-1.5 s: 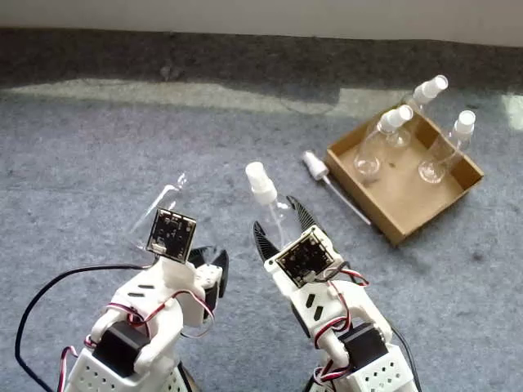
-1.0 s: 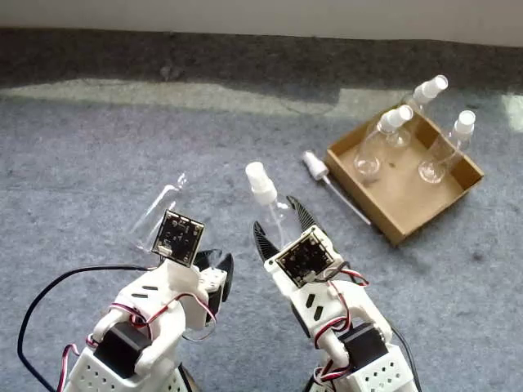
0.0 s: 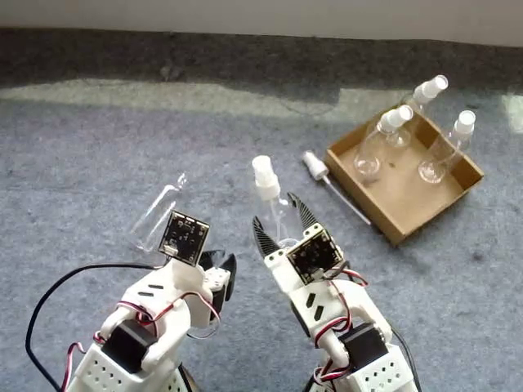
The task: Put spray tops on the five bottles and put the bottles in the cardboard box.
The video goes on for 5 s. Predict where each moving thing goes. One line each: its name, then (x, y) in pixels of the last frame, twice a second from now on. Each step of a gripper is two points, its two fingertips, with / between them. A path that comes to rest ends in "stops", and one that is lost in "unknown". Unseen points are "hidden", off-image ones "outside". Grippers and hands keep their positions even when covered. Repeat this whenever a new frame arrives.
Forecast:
clear bottle with white spray top: (275, 209) (269, 210) (262, 210) (255, 211) (249, 215) (249, 215) (249, 215) (249, 215) (249, 215) (249, 213) (249, 209)
left gripper: (224, 251)/(233, 254) (231, 256)/(241, 259) (239, 261)/(248, 265) (246, 265)/(256, 270) (245, 265)/(255, 270) (242, 261)/(252, 265) (239, 258)/(249, 262) (239, 258)/(249, 262) (239, 258)/(249, 262) (239, 257)/(249, 262) (235, 249)/(245, 253)
right gripper: (255, 216)/(288, 193) (248, 218)/(281, 193) (240, 219)/(273, 193) (233, 220)/(265, 193) (228, 227)/(259, 197) (230, 226)/(260, 197) (230, 226)/(261, 197) (230, 226)/(261, 197) (230, 226)/(261, 197) (230, 226)/(261, 196) (228, 219)/(265, 194)

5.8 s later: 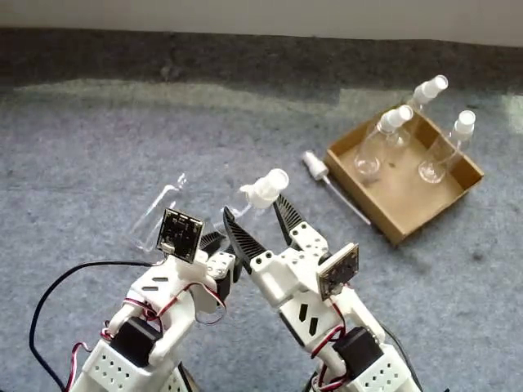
clear bottle with white spray top: (249, 202) (265, 198) (280, 195) (295, 191) (314, 190) (368, 192) (404, 177) (413, 154) (421, 145) (421, 148) (418, 154)
left gripper: (226, 233)/(236, 236) (221, 225)/(231, 227) (216, 217)/(226, 219) (212, 212)/(222, 213) (208, 215)/(219, 216) (197, 212)/(208, 212) stops
right gripper: (226, 207)/(274, 191) (242, 201)/(287, 186) (258, 194)/(301, 180) (273, 188)/(313, 175) (293, 186)/(332, 175) (343, 186)/(384, 180) (379, 172)/(417, 172) (390, 151)/(427, 155) (395, 144)/(431, 150) (396, 148)/(431, 154) (394, 153)/(428, 158)

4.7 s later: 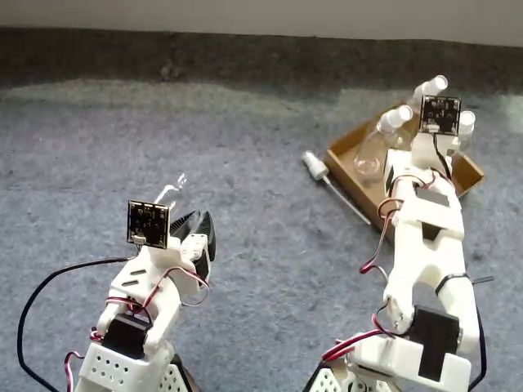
left gripper: (197, 212)/(208, 212) (197, 212)/(208, 212) (197, 212)/(208, 212) (197, 212)/(208, 212) (197, 212)/(208, 212) (197, 212)/(208, 212) (197, 211)/(208, 212) (196, 211)/(208, 212) (191, 208)/(203, 210) (166, 197)/(178, 197) (152, 191)/(165, 191)
right gripper: (394, 152)/(428, 158) (393, 153)/(428, 159) (393, 154)/(430, 160) (393, 156)/(434, 162) (392, 159)/(439, 165) (392, 163)/(444, 168) (364, 172)/(419, 172) (330, 183)/(387, 176) (299, 194)/(355, 182) (280, 209)/(326, 197) (273, 215)/(289, 211)

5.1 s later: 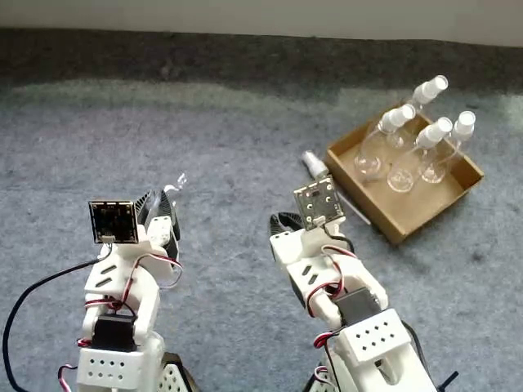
left gripper: (151, 191)/(163, 191) (142, 209)/(155, 209) (106, 219)/(119, 217) (114, 259)/(127, 257) (118, 263)/(131, 262) (119, 264)/(132, 262) (117, 264)/(130, 262) (112, 263)/(126, 261) stops
right gripper: (273, 215)/(280, 213) (273, 222)/(280, 219) (273, 219)/(298, 210) (257, 197)/(289, 186) (217, 164)/(245, 154) (203, 151)/(231, 145) (199, 158)/(225, 159) (200, 162)/(225, 165) (201, 172)/(225, 174) (196, 180)/(221, 180) (198, 192)/(221, 192)

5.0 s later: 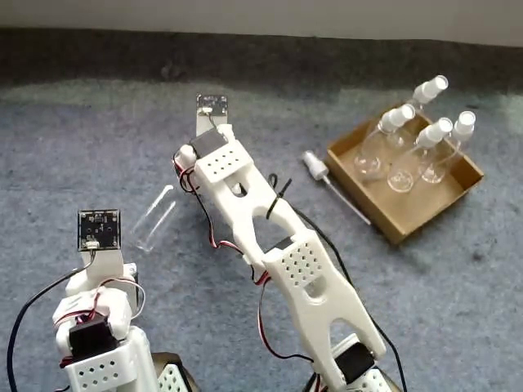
right gripper: (198, 192)/(221, 192) (200, 203)/(225, 201) (207, 205)/(232, 201) (214, 204)/(239, 200) (218, 198)/(243, 192) (220, 187)/(245, 180) (222, 176)/(247, 167) (216, 182)/(241, 173) (209, 192)/(232, 184) (208, 197)/(227, 183) (208, 198)/(226, 182)

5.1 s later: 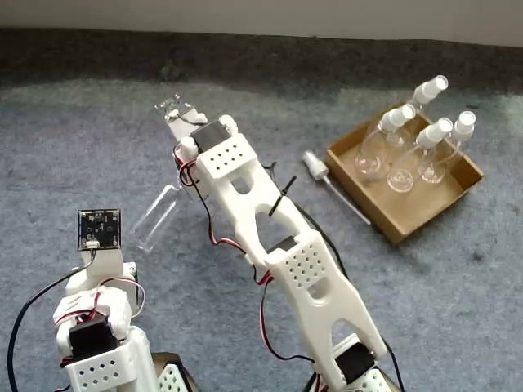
right gripper: (208, 198)/(226, 182) (208, 204)/(226, 188) (209, 210)/(226, 193) (209, 211)/(226, 195) (211, 213)/(226, 195) (215, 212)/(229, 193) (220, 210)/(233, 191) (221, 210)/(234, 191) (234, 197)/(250, 180) (230, 193)/(248, 177) (226, 193)/(243, 176)

